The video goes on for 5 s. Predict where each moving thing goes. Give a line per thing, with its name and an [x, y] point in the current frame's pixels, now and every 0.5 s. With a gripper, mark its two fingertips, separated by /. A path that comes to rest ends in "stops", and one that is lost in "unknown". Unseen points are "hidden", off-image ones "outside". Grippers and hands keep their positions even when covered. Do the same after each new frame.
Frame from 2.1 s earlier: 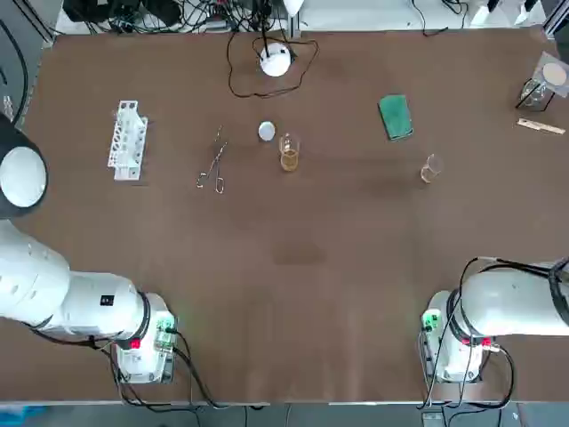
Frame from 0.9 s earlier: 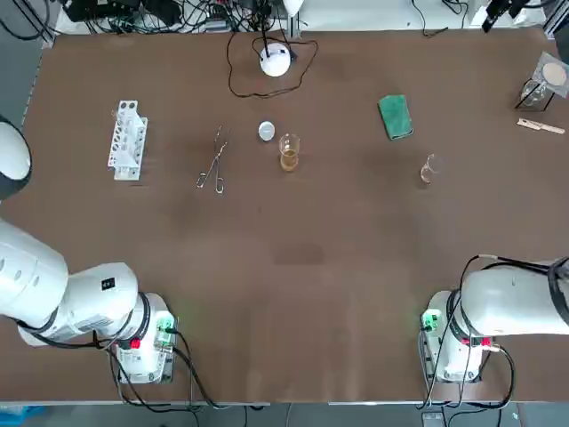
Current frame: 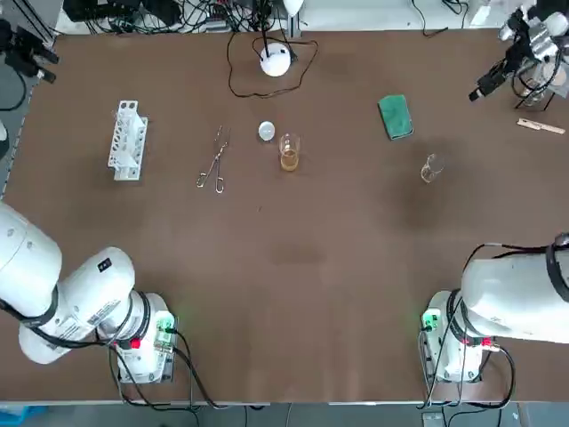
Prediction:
left gripper: [58, 60]/[54, 79] [79, 97]/[72, 119] [97, 103]/[92, 127] [108, 103]/[104, 126] [120, 103]/[116, 125] [125, 109]/[121, 130] [127, 113]/[125, 129] [126, 115]/[123, 130] [128, 115]/[125, 129] stops
right gripper: [472, 93]/[472, 100] [458, 120]/[458, 140] [442, 142]/[448, 165] [444, 148]/[451, 173] [445, 154]/[453, 181] [443, 159]/[451, 186] [440, 157]/[445, 185] [436, 156]/[441, 184] [431, 159]/[437, 187] [427, 160]/[433, 189] [424, 159]/[431, 187]

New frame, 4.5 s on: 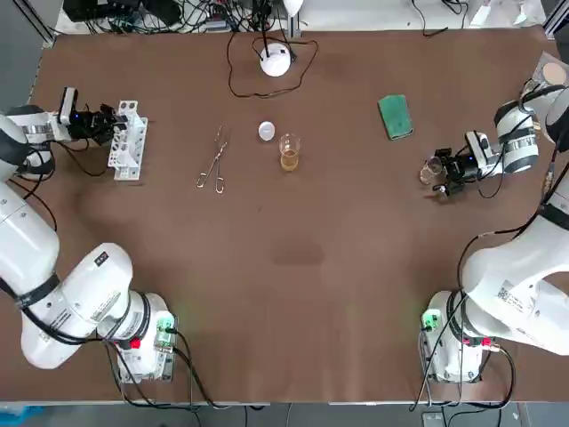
glass test tube: [121, 127] [121, 126] [120, 125] [120, 124] [120, 121] [120, 119] [120, 116] [119, 114] [119, 113] [117, 110] [116, 106]
small clear glass beaker: [431, 169] [431, 169] [431, 169] [431, 169] [430, 168] [429, 167] [428, 166] [428, 163] [427, 161] [417, 153] [400, 140]
left gripper: [127, 118]/[125, 127] [126, 117]/[124, 125] [125, 115]/[124, 123] [124, 114]/[123, 121] [124, 112]/[123, 119] [124, 109]/[123, 117] [124, 107]/[122, 114] [123, 106]/[121, 113] [122, 104]/[120, 111] [120, 101]/[118, 108] [118, 97]/[116, 104]
right gripper: [427, 160]/[433, 189] [424, 159]/[431, 187] [422, 158]/[428, 185] [420, 157]/[426, 183] [418, 159]/[424, 182] [416, 161]/[423, 181] [415, 161]/[421, 180] [415, 159]/[421, 177] [415, 156]/[420, 175] [405, 148]/[409, 166] [389, 137]/[392, 153]

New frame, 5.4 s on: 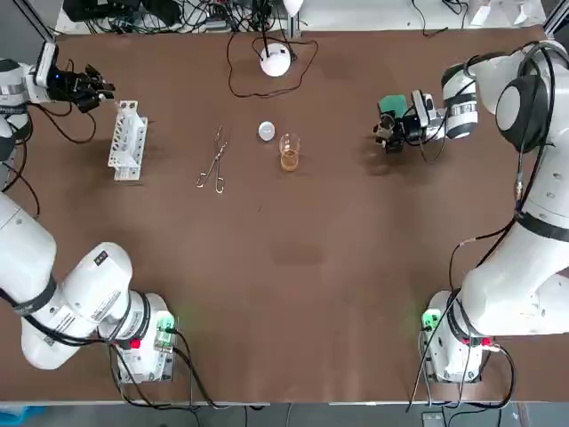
glass test tube: [114, 98] [137, 92] [168, 89] [204, 86] [229, 94] [246, 103] [248, 109] [251, 115] [257, 120] [260, 124] [260, 125]
small clear glass beaker: [384, 127] [366, 124] [360, 124] [359, 128] stops
left gripper: [115, 88]/[113, 96] [140, 77]/[137, 85] [173, 77]/[170, 85] [210, 77]/[207, 85] [238, 84]/[235, 93] [255, 95]/[252, 102] [258, 102]/[255, 108] [262, 108]/[258, 114] [268, 116]/[265, 122] [271, 121]/[268, 127] [269, 122]/[267, 128]
right gripper: [374, 126]/[377, 141] [357, 122]/[358, 135] [349, 124]/[352, 136] [349, 127]/[351, 139] stops

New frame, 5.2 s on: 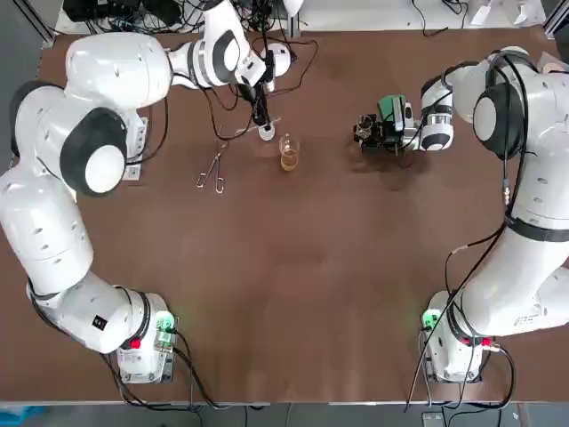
left gripper: [269, 123]/[267, 129] [273, 125]/[271, 132] [273, 127]/[271, 134] [273, 129]/[272, 136] stops

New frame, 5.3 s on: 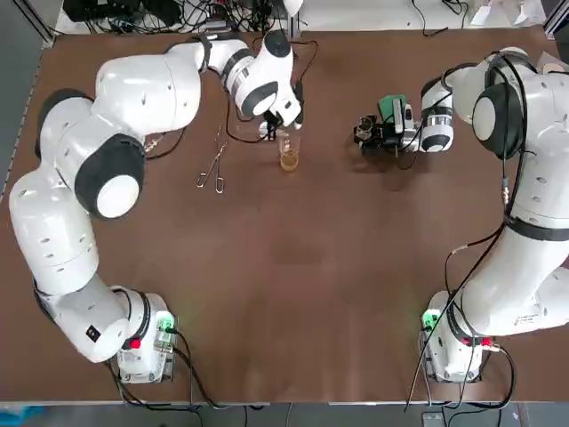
glass test tube: [263, 130] [264, 130] [265, 130] [254, 115] [231, 91] [195, 84] [158, 90] [130, 92] [121, 87] [116, 95] [115, 105]
small clear glass beaker: [364, 128] [364, 128] [364, 128] [364, 128] [361, 128] [346, 129] [325, 129] [307, 129] [300, 124] [293, 125] [287, 129]
left gripper: [273, 132]/[271, 140] [274, 133]/[272, 140] [275, 133]/[273, 141] [264, 114]/[263, 122] [241, 89]/[241, 97] [205, 78]/[204, 86] [164, 81]/[163, 89] [134, 81]/[131, 89] [123, 76]/[120, 84] [119, 85]/[117, 93] [116, 96]/[115, 104]
right gripper: [354, 128]/[355, 140] [354, 128]/[355, 140] [354, 128]/[355, 140] [354, 128]/[355, 140] [351, 128]/[353, 139] [337, 127]/[338, 139] [316, 127]/[315, 139] [299, 127]/[296, 139] [293, 122]/[289, 134] [286, 123]/[281, 134] [281, 127]/[276, 139]

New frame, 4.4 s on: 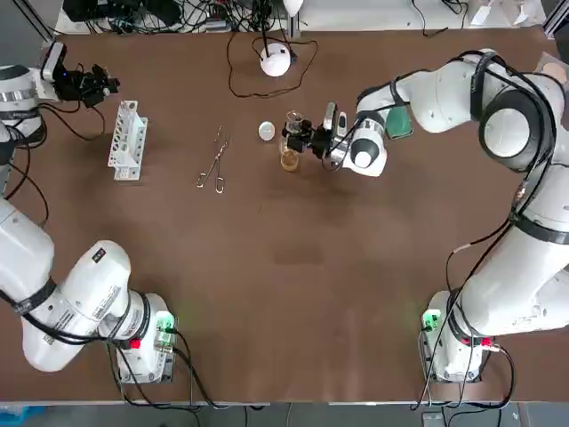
glass test tube: [116, 93] [115, 105] [115, 107] [115, 110] [115, 111] [116, 112] [116, 114] [118, 117] [119, 120] [120, 123] [121, 126]
small clear glass beaker: [294, 124] [288, 128] [284, 132] [282, 134] [280, 137] [280, 139] [280, 141] [280, 142] [281, 141] stops
left gripper: [120, 83]/[117, 91] [116, 95]/[115, 103] [116, 97]/[115, 105] [116, 101]/[114, 109] [116, 101]/[114, 109] [117, 102]/[116, 110] [118, 104]/[116, 112] [121, 107]/[118, 115] [123, 110]/[120, 118] [124, 114]/[122, 121] [127, 116]/[124, 125]
right gripper: [287, 122]/[283, 133] [282, 126]/[276, 138] [279, 130]/[272, 141] [277, 133]/[270, 144] [275, 135]/[269, 147] [275, 137]/[269, 148] [275, 140]/[268, 149] [275, 142]/[268, 149] [274, 144]/[269, 145] [273, 146]/[270, 142] [273, 149]/[271, 141]

